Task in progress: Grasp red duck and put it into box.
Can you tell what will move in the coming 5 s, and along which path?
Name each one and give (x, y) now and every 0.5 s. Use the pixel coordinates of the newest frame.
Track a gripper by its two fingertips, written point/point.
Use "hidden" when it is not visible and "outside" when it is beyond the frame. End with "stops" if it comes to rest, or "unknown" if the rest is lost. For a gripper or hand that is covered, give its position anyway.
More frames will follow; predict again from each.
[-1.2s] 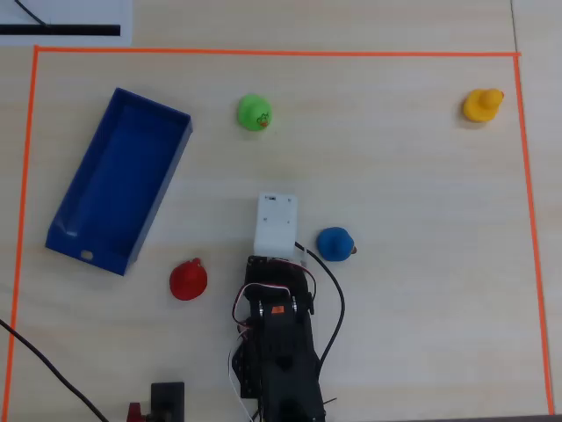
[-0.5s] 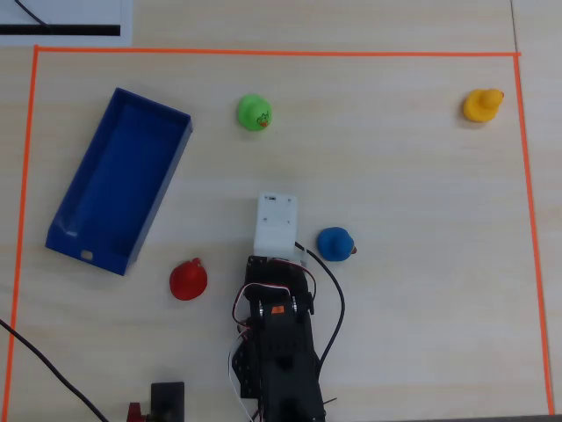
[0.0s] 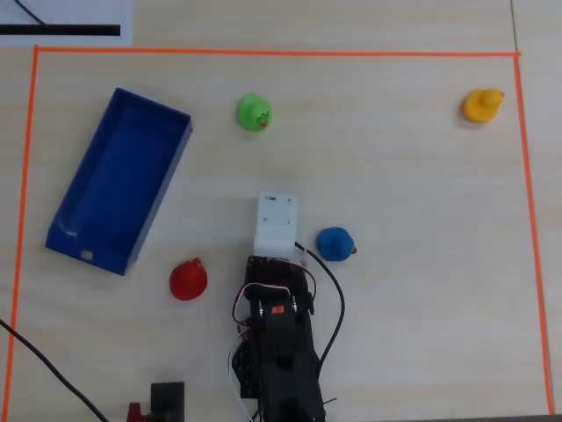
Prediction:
gripper: (271, 259)/(271, 259) (271, 259)/(271, 259) (271, 259)/(271, 259) (277, 253)/(277, 253) (249, 234)/(236, 233) (234, 256)/(188, 247) (218, 272)/(173, 264) (211, 275)/(166, 267) (207, 280)/(163, 275) (205, 281)/(162, 276) (212, 281)/(181, 277)

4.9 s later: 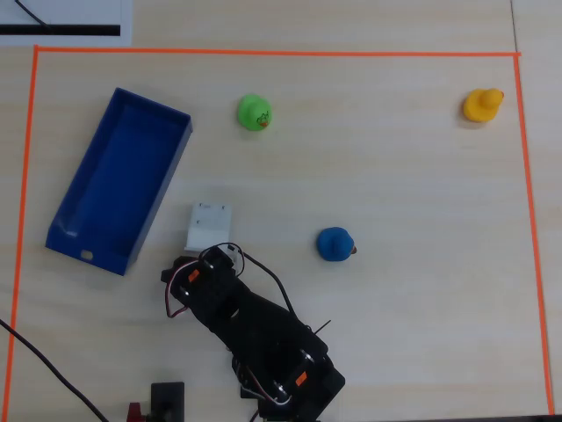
red rubber duck: hidden hidden (184, 204) (152, 180) hidden (133, 171) (135, 174) stops
gripper: (210, 280)/(171, 275) (216, 276)/(208, 274) (182, 206)/(174, 203) (144, 172)/(136, 169) (142, 179)/(133, 176) (162, 143)/(131, 129) (275, 174)/(275, 174) (283, 217)/(283, 217) (281, 259)/(281, 259) (281, 259)/(279, 258) unknown

